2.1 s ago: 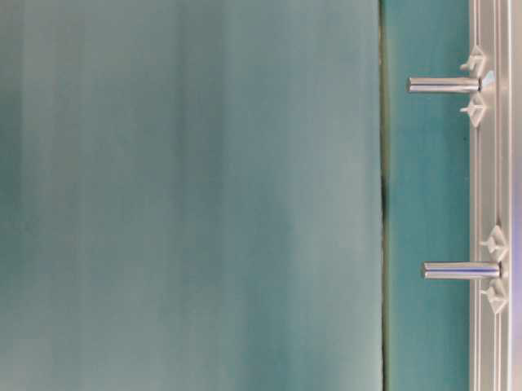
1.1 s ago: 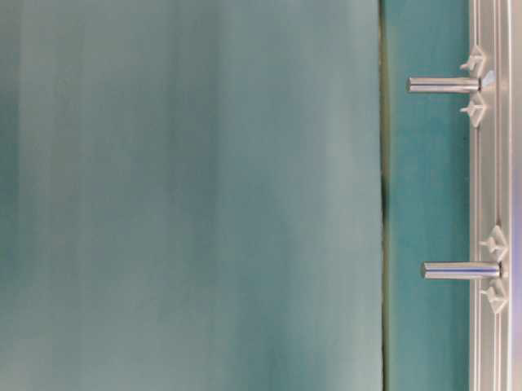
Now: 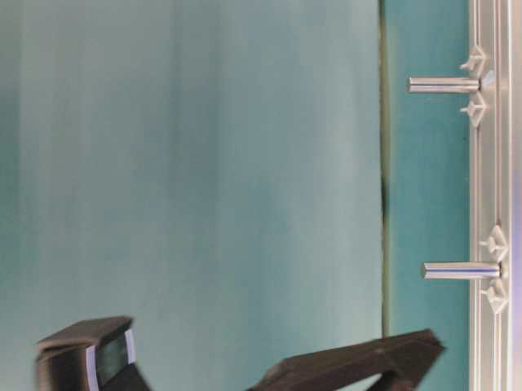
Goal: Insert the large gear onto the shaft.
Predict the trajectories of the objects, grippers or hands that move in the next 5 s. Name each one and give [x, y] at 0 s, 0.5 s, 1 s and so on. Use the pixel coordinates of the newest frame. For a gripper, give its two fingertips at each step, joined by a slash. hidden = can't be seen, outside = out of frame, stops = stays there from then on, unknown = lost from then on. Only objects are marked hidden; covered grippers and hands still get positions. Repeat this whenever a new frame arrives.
robot's left gripper: [406, 341]/[407, 343] [467, 346]/[470, 348] [515, 314]/outside outside outside outside outside outside outside outside outside

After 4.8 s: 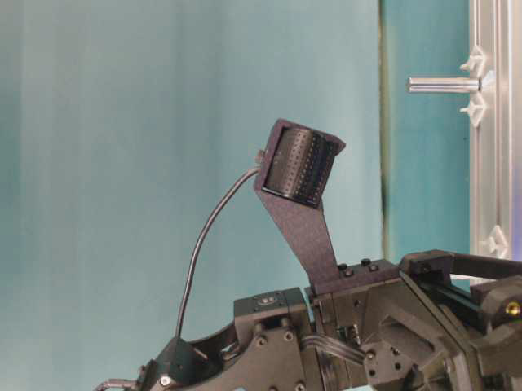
large blue gear: hidden hidden [517, 261] [414, 191] [324, 147] [306, 121] [340, 84] [394, 84] [411, 83] stops
robot's left gripper: outside outside [464, 234]/outside [339, 165]/[367, 169] [269, 141]/[285, 150] [253, 108]/[267, 115] [296, 71]/[319, 71] [345, 71]/[375, 70] [368, 76]/[400, 73] [370, 80]/[403, 76] [372, 90]/[405, 87]

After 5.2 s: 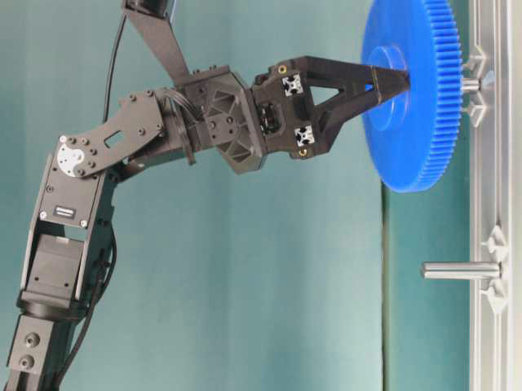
large blue gear: [412, 85] [411, 83] [411, 83] [411, 81] [421, 83] [466, 83] stops
robot's left gripper: [368, 85]/[400, 82] [366, 79]/[398, 74] [365, 78]/[396, 71] [362, 73]/[393, 61] [359, 70]/[391, 54] [341, 72]/[370, 57] [333, 71]/[360, 55] [299, 69]/[320, 51] [251, 87]/[263, 73] [243, 83]/[254, 69] [243, 82]/[252, 66]

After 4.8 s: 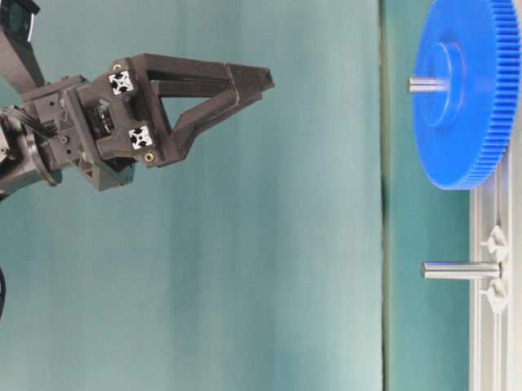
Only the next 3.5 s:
robot's left gripper: [243, 82]/[253, 67] [244, 83]/[253, 66] [244, 85]/[251, 62] [253, 84]/[261, 61] [273, 84]/[285, 59] [281, 84]/[294, 57] [288, 84]/[302, 57] [289, 84]/[303, 56]

